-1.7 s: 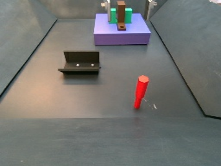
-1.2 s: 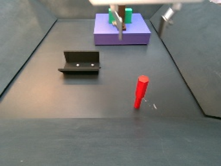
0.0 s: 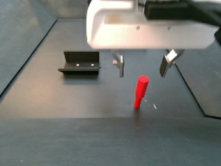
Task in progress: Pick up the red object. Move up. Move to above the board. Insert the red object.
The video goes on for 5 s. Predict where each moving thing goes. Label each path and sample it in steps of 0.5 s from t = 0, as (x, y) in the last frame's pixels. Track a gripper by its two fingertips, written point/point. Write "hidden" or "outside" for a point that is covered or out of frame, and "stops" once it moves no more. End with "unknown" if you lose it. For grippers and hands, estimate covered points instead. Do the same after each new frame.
red hexagonal peg: (141, 91) (141, 91) (141, 91) (141, 91) (142, 91) (142, 89) (141, 89) (142, 85) (146, 60) (152, 24) hidden
gripper: (121, 74)/(159, 74) (122, 82)/(159, 84) (126, 88)/(162, 91) (125, 88)/(162, 90) (135, 88)/(151, 88) (133, 86)/(149, 87) (132, 85)/(148, 85) (133, 85)/(149, 86) (138, 58)/(157, 59) outside outside

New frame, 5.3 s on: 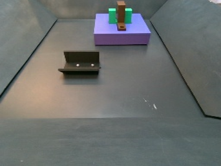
red hexagonal peg: hidden hidden hidden hidden hidden (118, 2) (119, 10) (121, 11) (121, 12) stops
gripper: outside outside outside outside outside outside (114, 4)/(123, 4) (115, 5)/(125, 5) (117, 6)/(127, 6) stops

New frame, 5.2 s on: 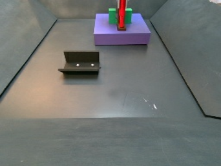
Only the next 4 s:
red hexagonal peg: (122, 13) (122, 12) (121, 11) (121, 12) (122, 12) (123, 14) (123, 16) (122, 18) (122, 20)
gripper: (116, 7)/(126, 7) (115, 7)/(124, 7) (115, 3)/(125, 4) (116, 5)/(125, 5) (117, 6)/(126, 6) (117, 8)/(127, 8) (117, 10)/(127, 10) (117, 12)/(127, 12) (116, 16)/(125, 16)

